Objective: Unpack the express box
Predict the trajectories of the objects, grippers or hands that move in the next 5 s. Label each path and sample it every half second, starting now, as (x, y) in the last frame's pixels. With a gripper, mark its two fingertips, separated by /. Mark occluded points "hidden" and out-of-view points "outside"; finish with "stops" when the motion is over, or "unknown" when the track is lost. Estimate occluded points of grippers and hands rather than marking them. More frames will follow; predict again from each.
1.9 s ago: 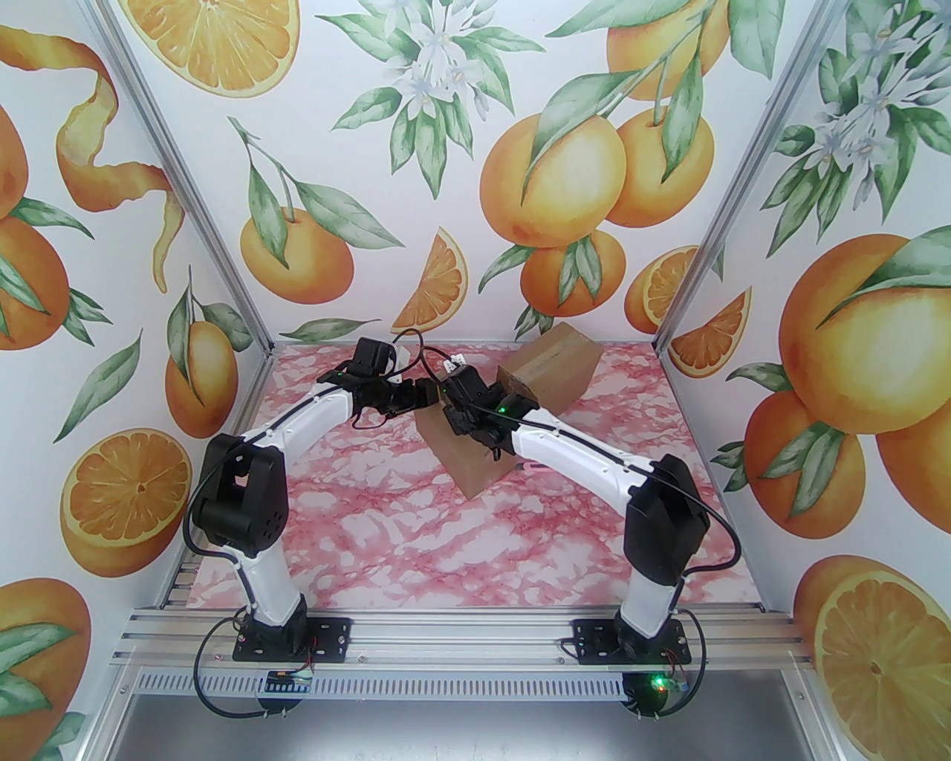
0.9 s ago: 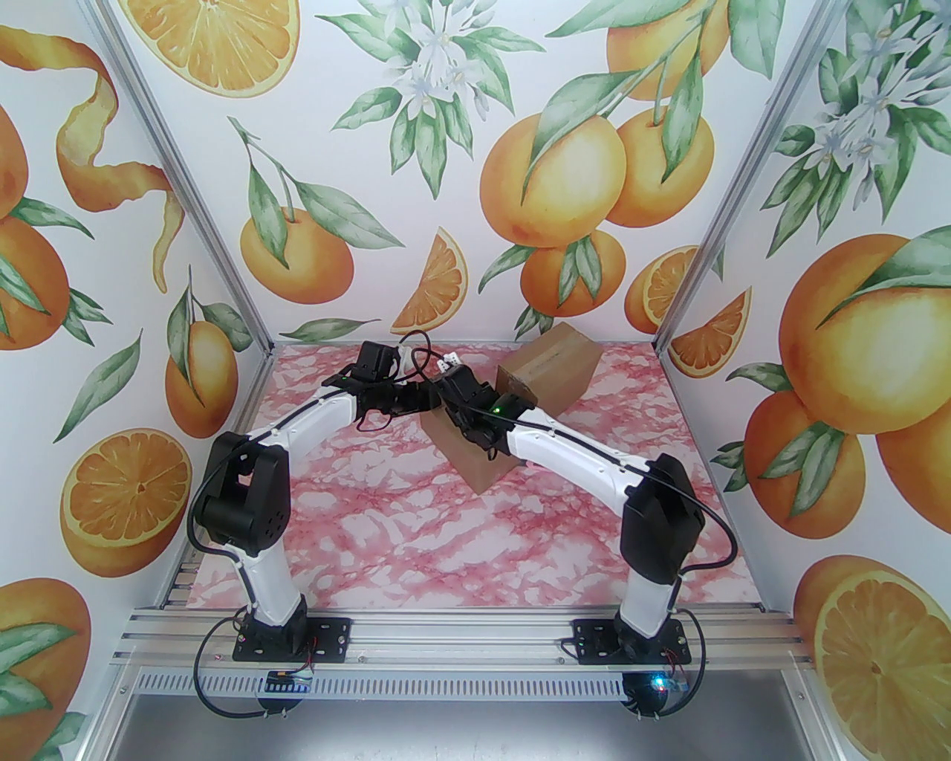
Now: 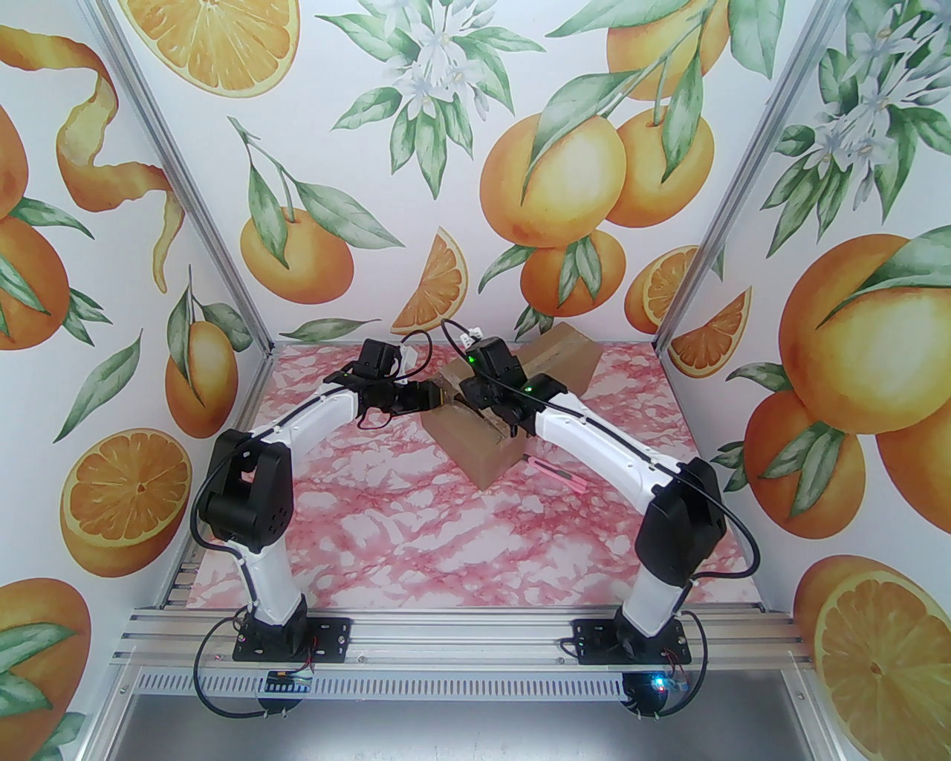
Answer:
left gripper: (449, 395)/(446, 388) (449, 395)/(446, 388) (444, 394)/(441, 386) (441, 392)/(438, 385) (433, 393)/(430, 386) (431, 390)/(428, 382) (431, 391)/(428, 383) (431, 391)/(428, 383) (431, 391)/(428, 383) (431, 389)/(429, 382) (434, 381)/(431, 372)
right gripper: (461, 397)/(467, 391) (447, 403)/(455, 397) (431, 404)/(438, 398) (428, 404)/(435, 398) (426, 401)/(433, 395) (430, 393)/(437, 387) (431, 386)/(437, 378) (433, 394)/(439, 389) (436, 395)/(442, 389) (444, 386)/(449, 380) (448, 384)/(451, 376)

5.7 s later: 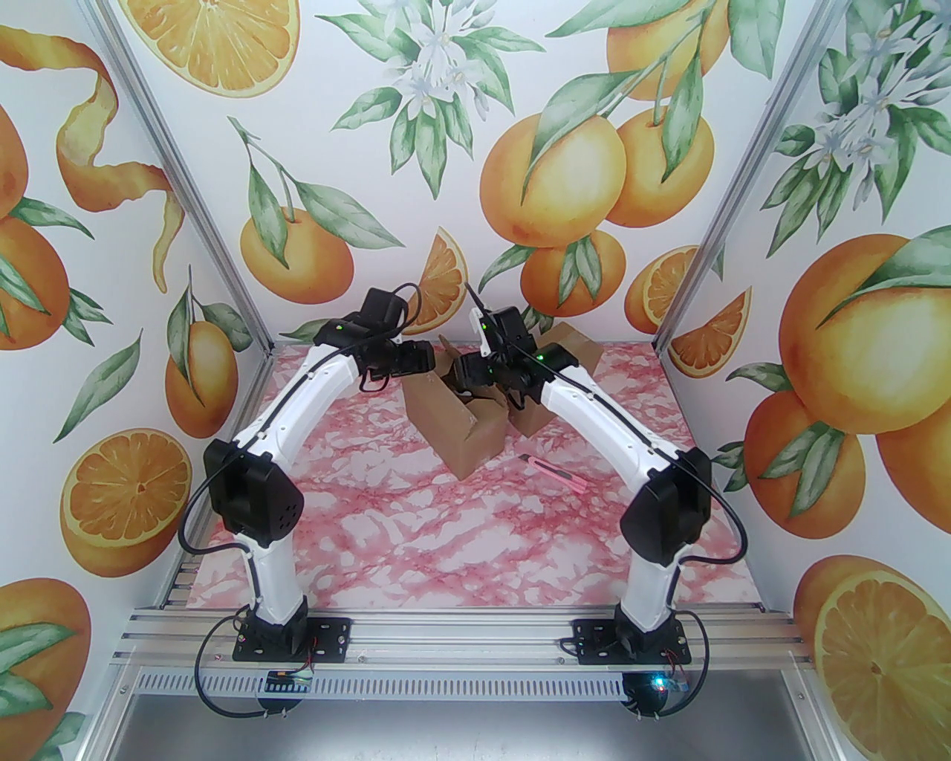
brown cardboard box: (456, 413) (456, 413) (454, 414) (440, 414) (423, 399) (413, 389) (418, 395) (420, 398) (418, 397) (415, 393) (417, 389)
brown teddy bear: hidden hidden (453, 406) (441, 405) (425, 395) (416, 388) (423, 391) (425, 393) (419, 393) stops
left gripper: (438, 369)/(435, 358) (452, 376)/(450, 364) (444, 383)/(444, 372) (432, 368)/(431, 358) (422, 356)/(421, 347) (413, 351)/(414, 342) (411, 359)/(413, 351) (408, 363)/(411, 356) stops
right gripper: (453, 382)/(453, 372) (459, 387)/(459, 377) (459, 389)/(459, 379) (457, 381)/(457, 370) (427, 377)/(424, 365) (420, 380)/(422, 369) (439, 372)/(443, 362) (440, 369)/(444, 359) (426, 373)/(427, 360) (410, 380)/(410, 366) (404, 385)/(405, 370)

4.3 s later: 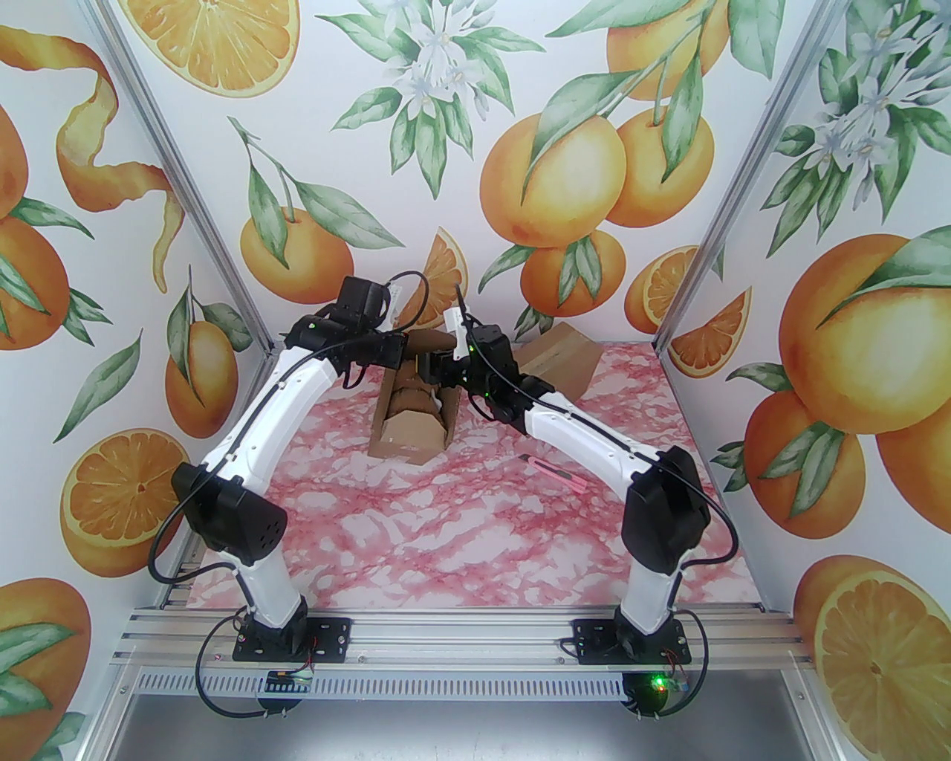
brown cardboard box: (416, 397) (413, 388) (423, 391) (429, 394) (431, 395) (423, 389) (415, 388) (427, 389) (439, 389) stops
brown teddy bear: (416, 392) (415, 386) (425, 391) (435, 393) (440, 394) (424, 388) (413, 386) (424, 389) (435, 389) stops
left gripper: (401, 364)/(404, 357) (400, 360)/(403, 352) (412, 370)/(415, 363) (415, 376)/(418, 368) (413, 380)/(416, 373) (393, 377)/(396, 370) (385, 375)/(388, 367) (399, 378)/(402, 371) (408, 381)/(411, 373) (413, 382)/(416, 374) (418, 381)/(421, 373)
right gripper: (418, 375)/(418, 361) (398, 388)/(398, 373) (413, 380)/(415, 366) (416, 378)/(420, 363) (415, 375)/(423, 360) (408, 370)/(415, 355) (406, 358)/(412, 343) (399, 370)/(403, 355) (407, 376)/(413, 362) (413, 371)/(420, 356) (419, 367)/(428, 354)

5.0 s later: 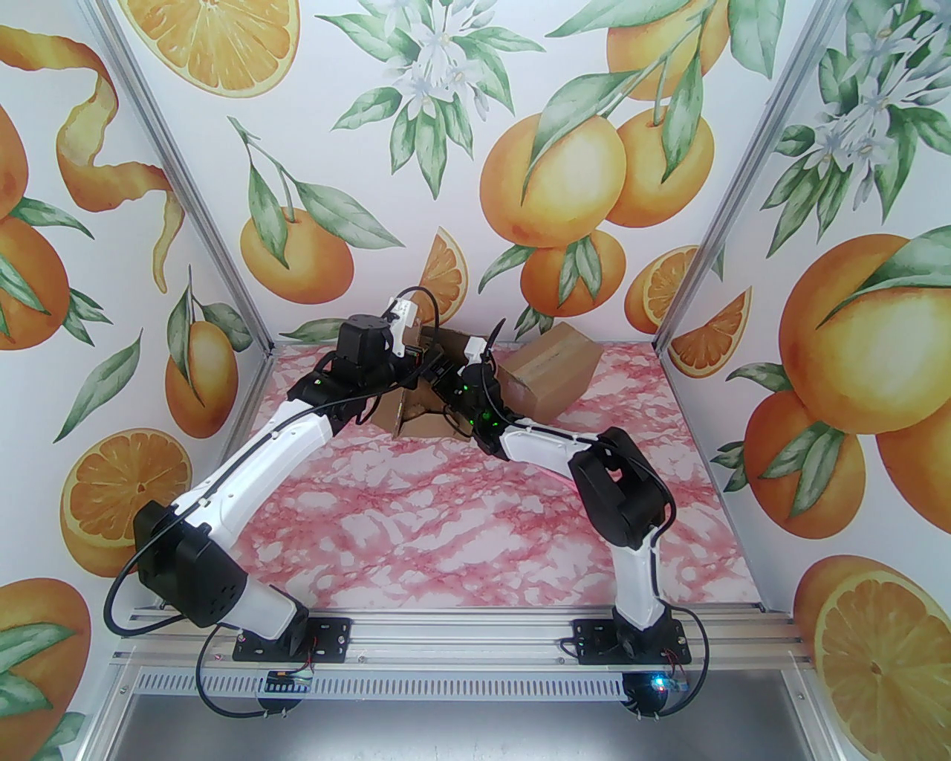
brown cardboard box: (443, 386) (447, 389) (432, 383) (421, 378) (413, 381) (393, 384) (364, 382) (336, 381) stops
brown teddy bear: (441, 386) (449, 388) (432, 379) (420, 372) (413, 353) (413, 353) (416, 372) (419, 391) stops
left gripper: (418, 380)/(421, 373) (425, 386)/(428, 379) (406, 374)/(409, 366) (392, 367)/(395, 359) (382, 363)/(385, 356) (365, 355)/(367, 348) (341, 346)/(342, 338) (318, 336)/(317, 328) (377, 324)/(374, 310) (467, 348)/(469, 335) (502, 381)/(508, 368)
right gripper: (419, 367)/(428, 354) (428, 370)/(437, 357) (419, 363)/(429, 349) (412, 355)/(423, 341) (405, 321)/(417, 305) (399, 317)/(409, 301) (393, 344)/(401, 329) (386, 371)/(392, 357) (452, 354)/(458, 336) (531, 361)/(540, 345) (541, 376)/(551, 361)

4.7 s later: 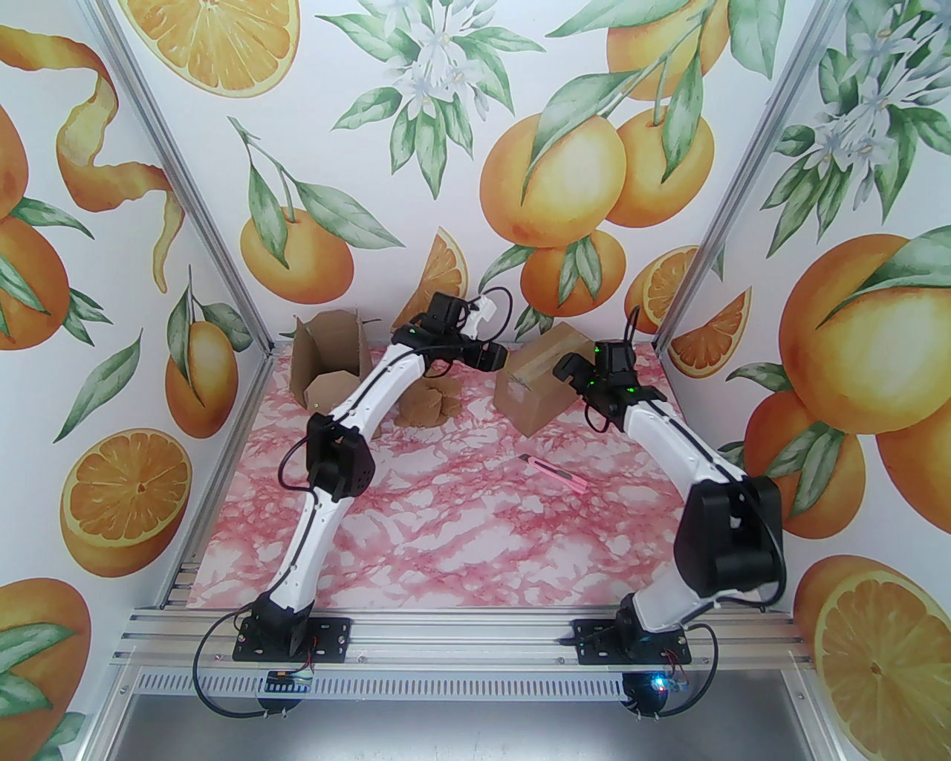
brown cardboard box: (548, 378) (529, 369) (509, 361) (500, 366) (493, 374) (487, 384) (484, 400) (481, 416) stops
left gripper: (502, 369)/(508, 357) (502, 389)/(508, 376) (501, 409)/(508, 396) (494, 407)/(500, 393) (486, 399)/(490, 385) (478, 392)/(480, 379) (469, 392)/(474, 377) (459, 391)/(468, 376) (459, 385)/(468, 370) (444, 382)/(453, 367) (444, 382)/(453, 367)
right gripper: (553, 373)/(563, 358) (533, 378)/(542, 364) (512, 384)/(521, 369) (502, 384)/(511, 369) (495, 382)/(503, 367) (496, 387)/(502, 372) (533, 422)/(534, 405) (569, 456)/(565, 438) (563, 501)/(562, 478) (559, 489)/(565, 470) (560, 482)/(565, 471)

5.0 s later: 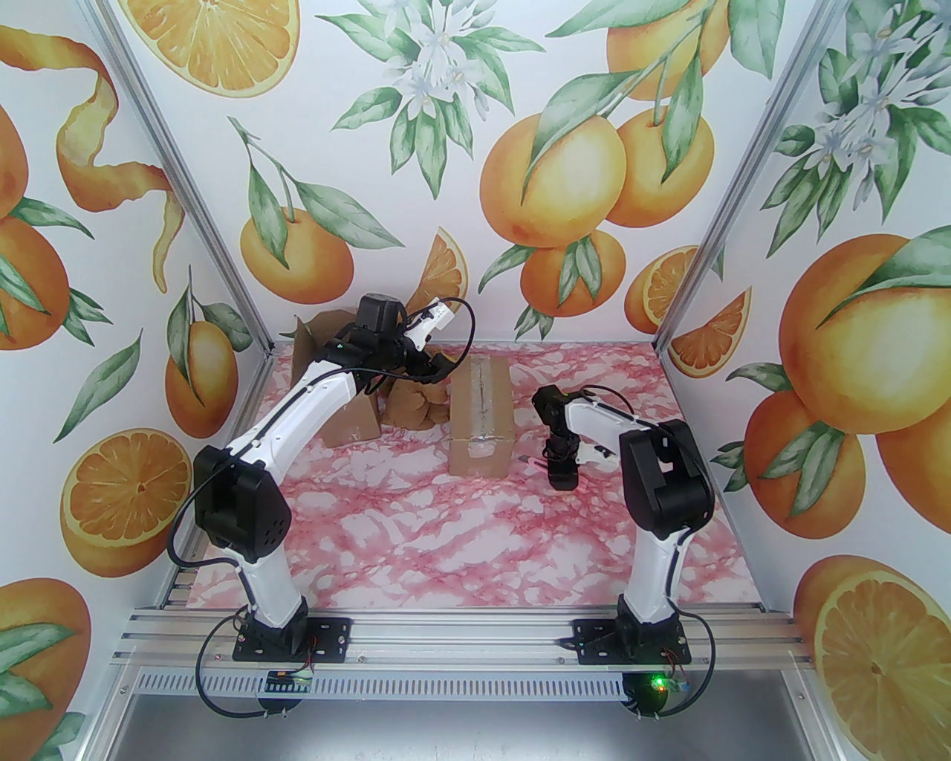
pink utility knife: (556, 473) (556, 470) (556, 468) (562, 446) (569, 424) (573, 411) (579, 395) (578, 395) (577, 395) (576, 400) (572, 425)
left gripper: (444, 382)/(453, 367) (443, 380)/(452, 366) (441, 379)/(450, 364) (470, 387)/(479, 372) (499, 395)/(508, 380) (523, 398)/(533, 383) (528, 401)/(538, 386) (515, 398)/(525, 383) (507, 394)/(517, 379) (507, 395)/(517, 380) (507, 403)/(517, 388)
right gripper: (560, 482)/(565, 471) (562, 477)/(565, 467) (565, 473)/(566, 464) (571, 446)/(573, 438) (577, 420)/(580, 412) (579, 407)/(580, 399) (584, 392)/(578, 385) (587, 394)/(571, 386) (590, 401)/(566, 391) (583, 401)/(573, 395) (578, 423)/(569, 419)

